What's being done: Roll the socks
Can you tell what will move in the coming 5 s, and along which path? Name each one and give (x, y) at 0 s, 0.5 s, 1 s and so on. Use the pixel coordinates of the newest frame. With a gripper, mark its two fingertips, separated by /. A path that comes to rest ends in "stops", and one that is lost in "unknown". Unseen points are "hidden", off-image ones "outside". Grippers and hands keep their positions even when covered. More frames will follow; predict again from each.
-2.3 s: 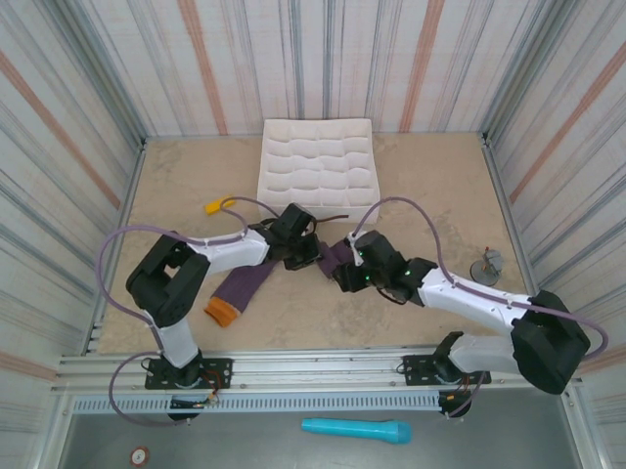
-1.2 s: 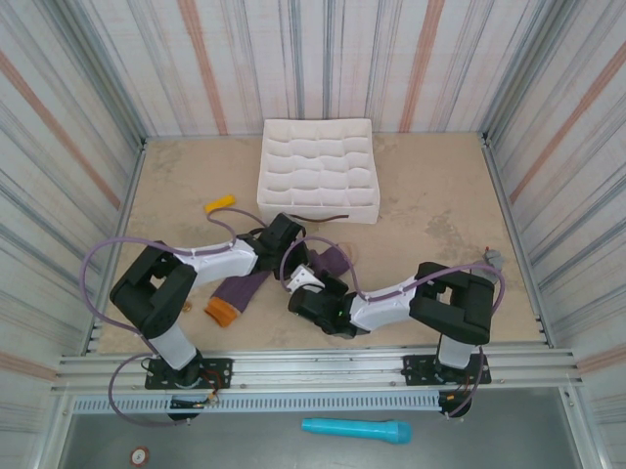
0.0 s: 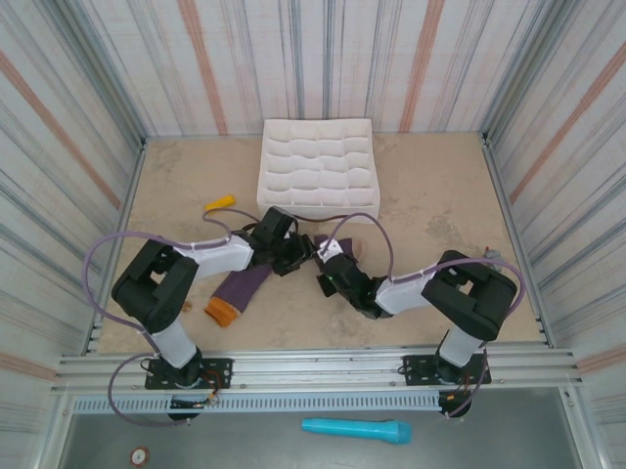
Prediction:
purple sock with beige toe: (337, 251) (335, 250) (339, 254) (337, 257) (325, 260) (321, 260) (319, 258) (319, 256) (324, 252) (338, 247) (348, 244)
robot's left gripper: (300, 265)/(319, 254) (301, 268)/(319, 257) (303, 264)/(322, 253) (314, 261)/(324, 256) (309, 262)/(313, 260) (303, 266)/(306, 263) (303, 268)/(306, 265) (300, 271)/(308, 261) (292, 273)/(307, 257) (290, 274)/(306, 259) (300, 262)/(318, 249)
robot's right gripper: (323, 266)/(324, 265) (328, 263)/(330, 262) (331, 267)/(332, 267) (327, 270)/(328, 270) (321, 283)/(334, 275) (316, 286)/(331, 271) (308, 278)/(321, 263) (314, 269)/(316, 267) (324, 262)/(326, 261) (339, 258)/(340, 258) (349, 252)/(351, 253)

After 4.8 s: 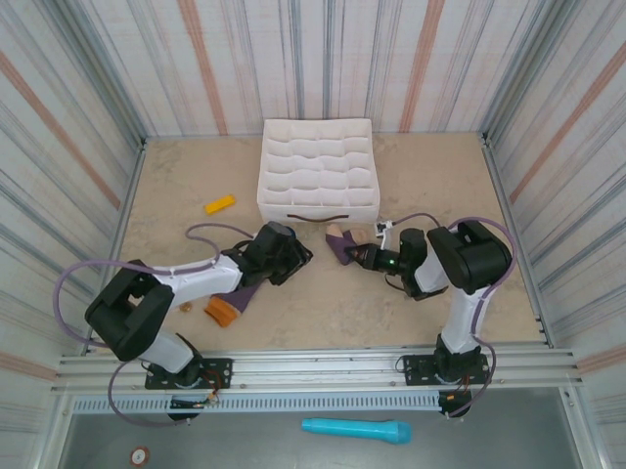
purple sock with beige toe: (345, 243) (352, 244) (354, 245) (356, 246) (353, 248) (337, 257) (322, 264) (318, 263) (322, 257) (327, 256) (333, 254)
robot's left gripper: (294, 269)/(311, 255) (306, 261)/(325, 249) (322, 257)/(339, 248) (338, 251)/(353, 243) (347, 246)/(349, 245) (321, 254)/(324, 253) (311, 263)/(313, 262) (310, 265)/(312, 264) (305, 268)/(322, 257) (309, 262)/(325, 252) (319, 258)/(332, 250)
robot's right gripper: (347, 253)/(349, 253) (355, 253)/(356, 254) (359, 255)/(361, 256) (360, 255)/(361, 256) (361, 253)/(367, 259) (332, 265)/(351, 259) (315, 280)/(332, 264) (317, 277)/(326, 268) (323, 267)/(327, 265) (332, 262)/(335, 262) (337, 262)/(340, 262)

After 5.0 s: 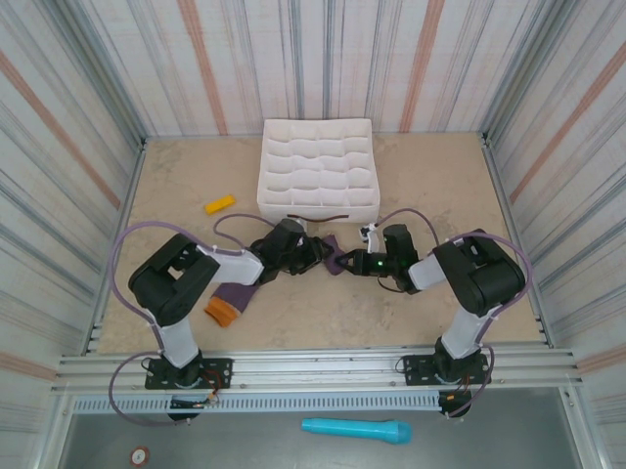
purple sock with beige toe: (333, 254) (336, 254) (341, 255) (348, 257) (348, 256) (346, 253) (347, 250) (341, 232) (336, 214) (327, 209) (319, 209)
robot's left gripper: (319, 258)/(332, 250) (331, 253)/(335, 250) (337, 252)/(341, 252) (345, 254)/(349, 255) (345, 253)/(348, 253) (342, 251)/(346, 251) (334, 237)/(351, 240) (300, 211)/(321, 209) (309, 201)/(324, 206) (320, 194)/(328, 204) (324, 195)/(328, 200)
robot's right gripper: (337, 262)/(340, 262) (341, 261)/(344, 262) (348, 262)/(362, 268) (346, 259)/(364, 263) (344, 253)/(354, 255) (347, 252)/(350, 253) (356, 248)/(359, 248) (363, 222)/(367, 221) (341, 214)/(344, 211) (327, 204)/(330, 201) (321, 208)/(323, 205)

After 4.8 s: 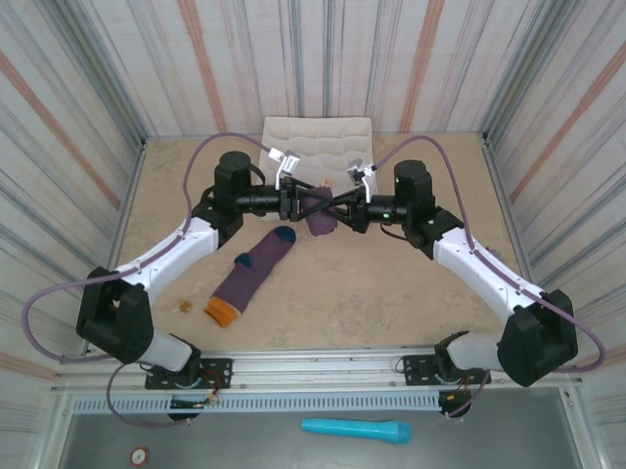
purple sock with beige toe: (320, 210) (319, 207) (324, 200) (332, 184) (336, 169) (334, 169) (335, 172) (336, 176) (335, 178) stops
robot's left gripper: (322, 194)/(329, 202) (327, 194)/(328, 196) (333, 185)/(335, 187) (337, 171)/(340, 173) (340, 156)/(344, 159) (338, 155)/(341, 158) (344, 157)/(348, 161) (343, 167)/(347, 171) (338, 171)/(345, 181) (328, 150)/(348, 173) (310, 161)/(334, 174)
robot's right gripper: (322, 208)/(324, 205) (322, 207)/(323, 204) (331, 200)/(345, 190) (370, 208)/(395, 205) (379, 225)/(404, 224) (378, 227)/(403, 227) (375, 232)/(399, 232) (375, 232)/(400, 231) (375, 232)/(400, 232) (372, 235)/(396, 236) (347, 235)/(374, 237)

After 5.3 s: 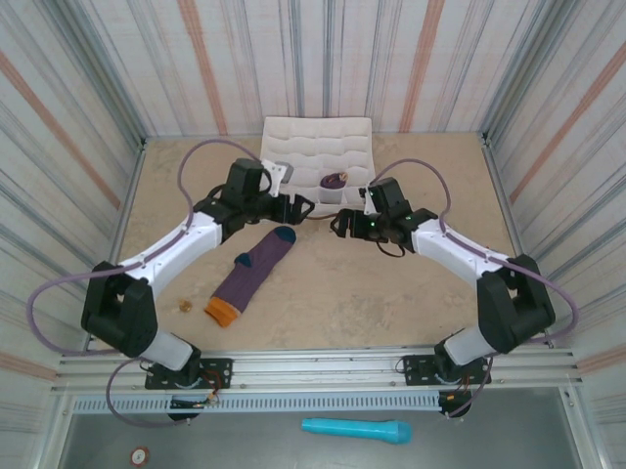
purple sock with orange cuff: (249, 276) (250, 275) (250, 275) (290, 268) (332, 263) (331, 266) (331, 266) (332, 266) (334, 266) (339, 263) (343, 255)
robot's left gripper: (287, 200)/(313, 206) (264, 242)/(290, 242) (259, 261)/(285, 259) (301, 258)/(326, 255) (341, 252)/(366, 246) (304, 248)/(329, 242) (275, 294)/(290, 289) (280, 301)/(293, 295) (294, 301)/(294, 301) (307, 297)/(307, 297) (313, 294)/(314, 294)
robot's right gripper: (332, 225)/(361, 229) (320, 206)/(348, 214) (313, 208)/(340, 215) (343, 227)/(374, 233) (369, 249)/(400, 256) (353, 269)/(381, 266) (330, 291)/(353, 280) (328, 295)/(350, 283) (328, 299)/(346, 287) (314, 310)/(332, 293) (311, 307)/(326, 292)

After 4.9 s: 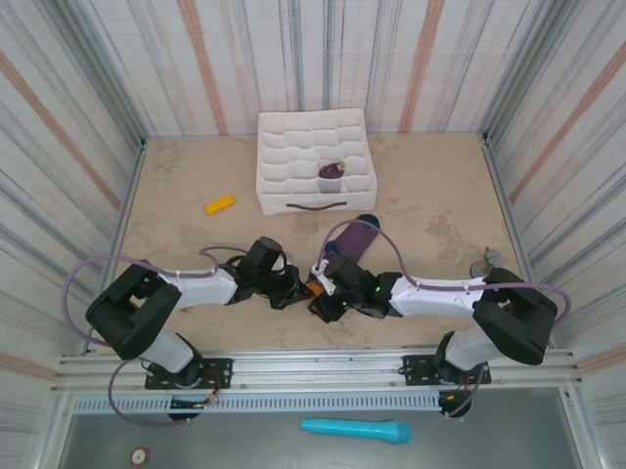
robot's left gripper: (313, 295)/(313, 295) (314, 293)/(314, 293) (314, 294)/(315, 294) (315, 292)/(316, 292) (315, 293)/(315, 293) (308, 298)/(318, 287) (303, 286)/(313, 280) (303, 276)/(313, 271) (306, 273)/(313, 269) (310, 270)/(312, 269) (300, 269)/(302, 268)
robot's right gripper: (310, 308)/(325, 293) (317, 302)/(333, 287) (318, 303)/(331, 290) (317, 305)/(332, 289) (321, 299)/(330, 291) (324, 295)/(326, 293) (322, 284)/(324, 283) (318, 280)/(320, 280) (319, 279)/(320, 280) (320, 274)/(327, 277) (323, 282)/(339, 272)

